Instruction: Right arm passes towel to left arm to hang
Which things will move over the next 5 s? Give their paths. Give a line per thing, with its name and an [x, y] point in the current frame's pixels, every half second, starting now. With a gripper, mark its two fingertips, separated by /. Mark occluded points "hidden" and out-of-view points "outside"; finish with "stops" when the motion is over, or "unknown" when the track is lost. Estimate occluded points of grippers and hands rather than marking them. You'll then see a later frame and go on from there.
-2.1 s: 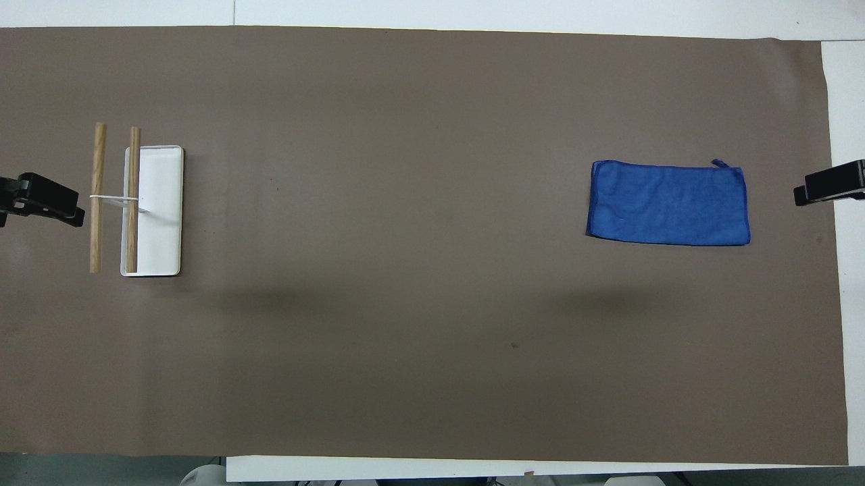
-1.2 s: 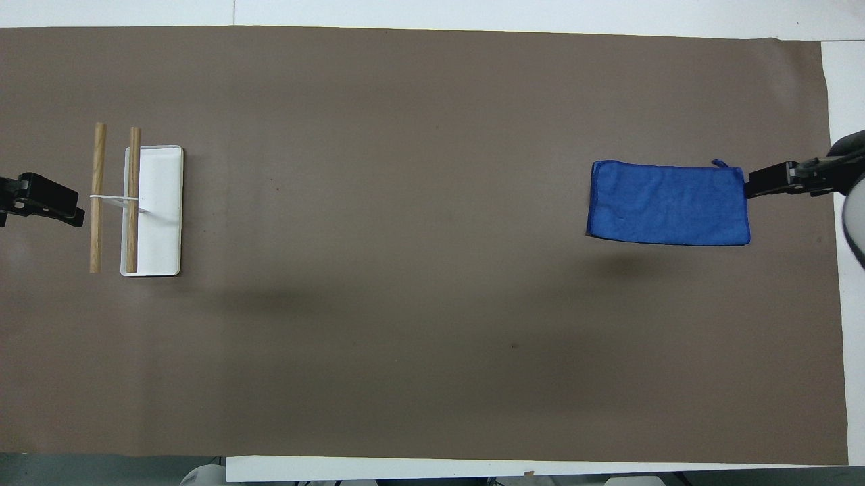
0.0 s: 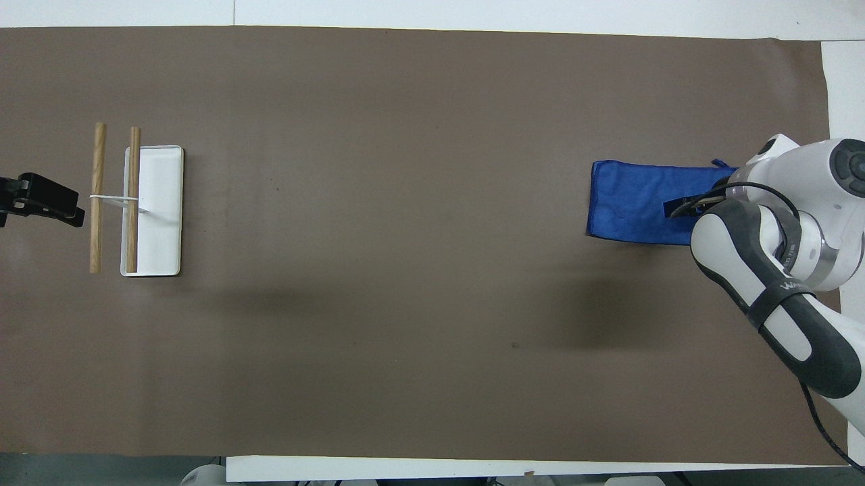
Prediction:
blue towel: [669, 204] [669, 204] [669, 204] [664, 208] [618, 226] [478, 226] [325, 221] [285, 221] [247, 217] stops
robot's left gripper: [76, 218]/[3, 219] [76, 218]/[3, 219] [76, 218]/[3, 219] [76, 218]/[3, 219] [76, 218]/[3, 219] [76, 219]/[3, 220] [104, 185]/[50, 226] [158, 148]/[148, 214] [196, 172]/[192, 239] [219, 184]/[213, 248] [226, 207]/[225, 216]
robot's right gripper: [713, 206]/[668, 212] [708, 200]/[665, 206] [697, 201]/[673, 204] [688, 209]/[686, 209] [645, 211]/[643, 210] [503, 209]/[501, 207] [342, 197]/[341, 194] [308, 191]/[307, 188] [269, 188]/[268, 184] stops

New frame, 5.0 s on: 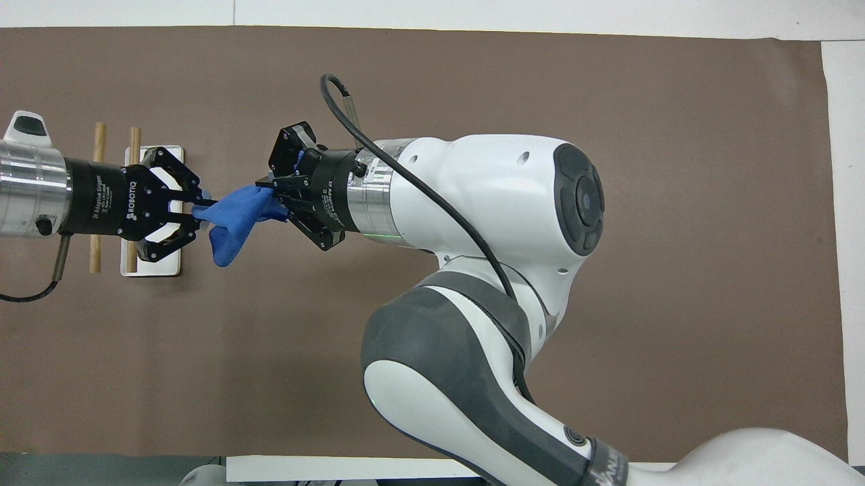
blue towel: [242, 216] [243, 216] [246, 220] [239, 210] [203, 200] [168, 202] [158, 202] [129, 187] [107, 171] [104, 170] [110, 176]
robot's left gripper: [225, 204]/[224, 219] [228, 212]/[228, 213] [227, 211]/[227, 212] [213, 186]/[213, 187] [161, 169]/[161, 170] [157, 178]/[157, 179] [114, 165]/[114, 166] [68, 146]/[68, 147] [23, 120]/[23, 121] [23, 124]/[22, 125] [32, 140]/[32, 141]
robot's right gripper: [265, 188]/[264, 185] [265, 188]/[264, 185] [269, 197]/[261, 176] [308, 208]/[268, 144] [469, 161]/[411, 144] [682, 168]/[620, 163] [842, 185]/[770, 185] [822, 182]/[747, 186] [822, 182]/[747, 186] [828, 182]/[753, 185] [836, 182]/[759, 185]

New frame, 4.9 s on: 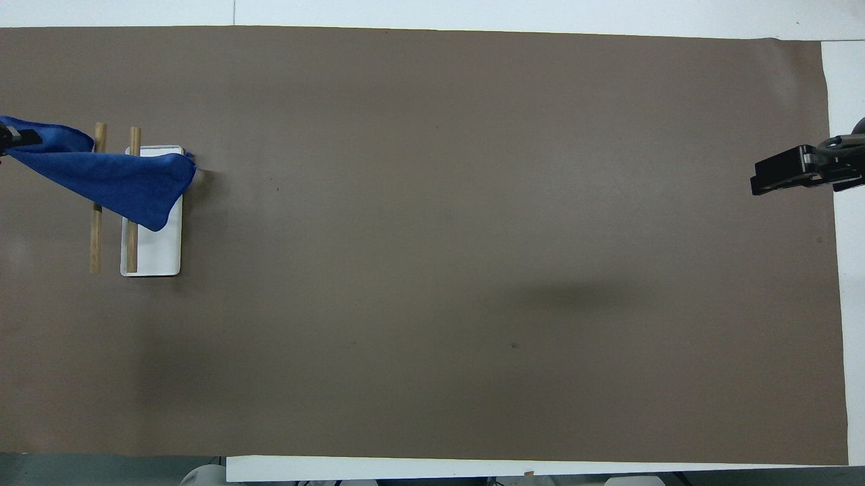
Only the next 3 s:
blue towel: [111, 174] [108, 183] [115, 189] [122, 190] stops
robot's left gripper: [32, 136]/[32, 137] [22, 167]/[22, 168] [30, 193]/[30, 193] [48, 205]/[44, 208] [34, 194]/outside outside [28, 213]/outside

